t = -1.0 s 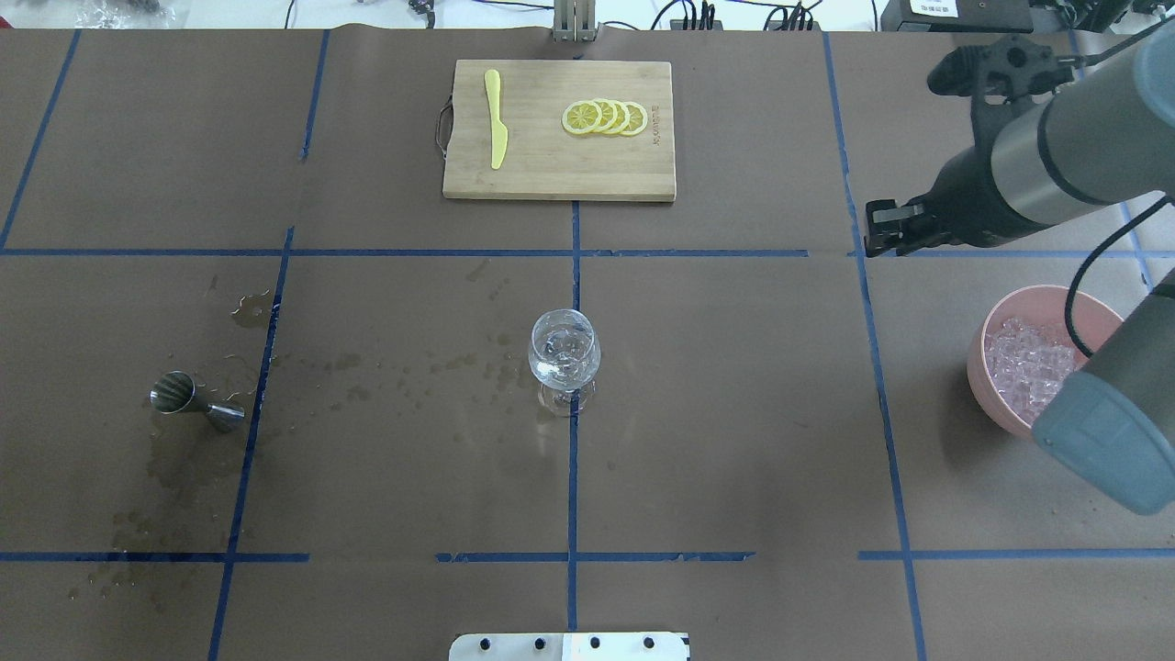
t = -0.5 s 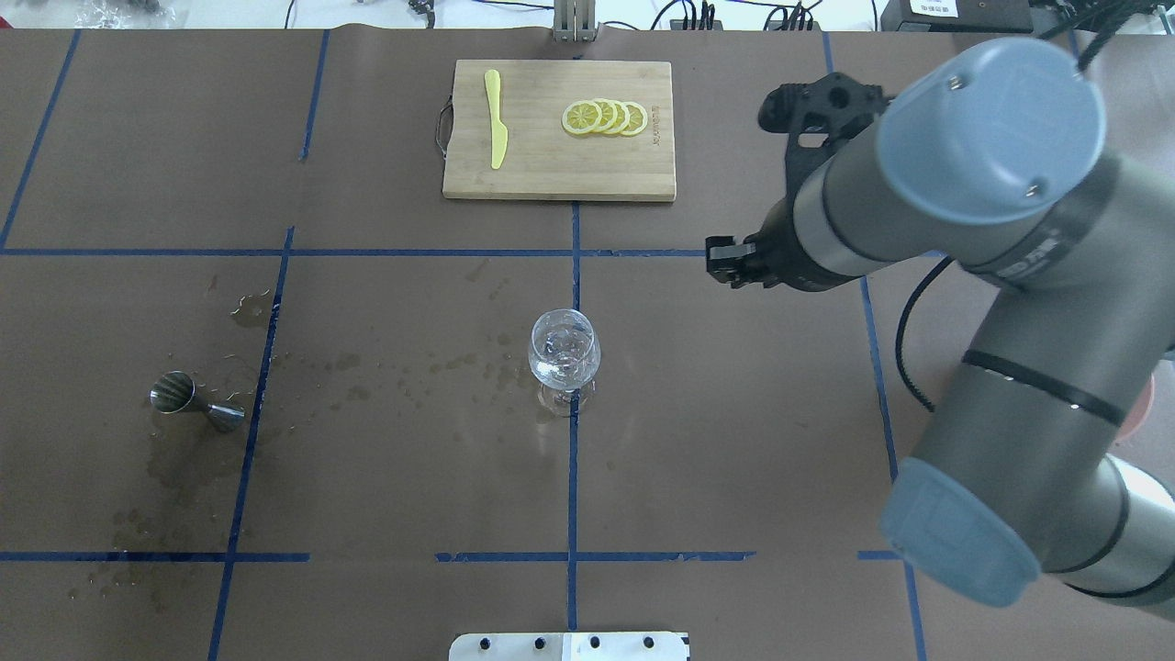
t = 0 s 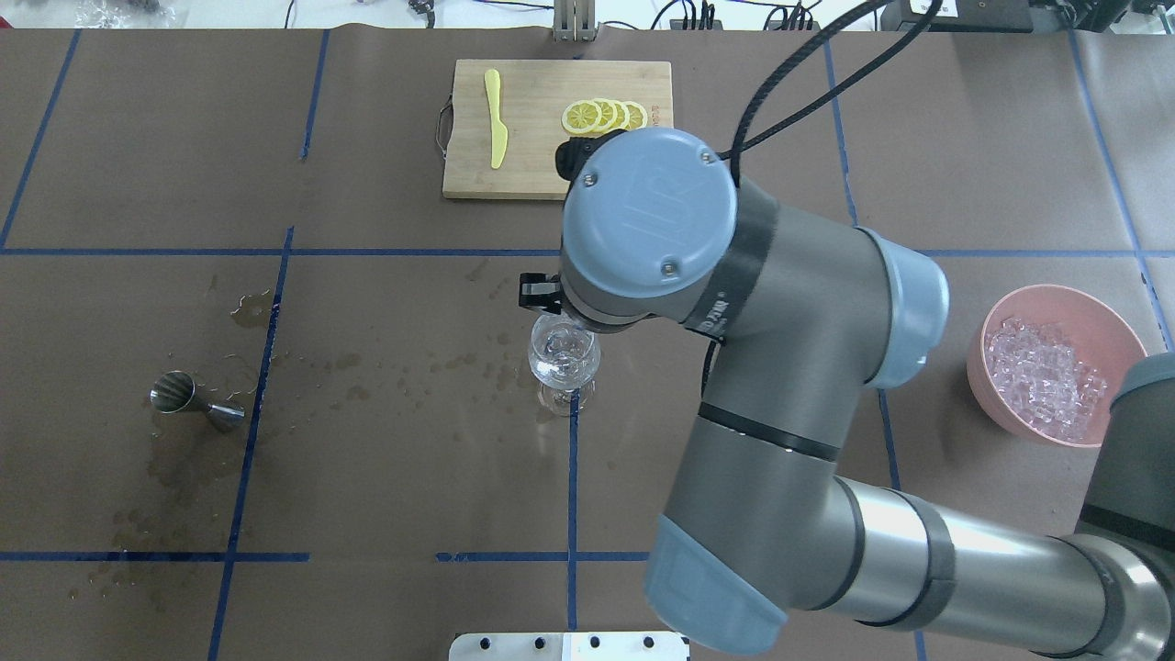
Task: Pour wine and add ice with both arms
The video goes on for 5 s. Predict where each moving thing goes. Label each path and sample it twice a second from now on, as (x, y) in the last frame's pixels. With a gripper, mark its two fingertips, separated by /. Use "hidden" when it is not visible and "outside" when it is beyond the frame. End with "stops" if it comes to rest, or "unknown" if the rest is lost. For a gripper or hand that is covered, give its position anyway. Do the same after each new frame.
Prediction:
robot's right gripper: (583, 308)/(608, 309) (539, 322)/(564, 324) (551, 349)/(575, 351) (547, 357)/(583, 359) (524, 351)/(614, 356) (654, 293)/(744, 286) (829, 254)/(912, 233) (1053, 267)/(1134, 243) outside outside outside

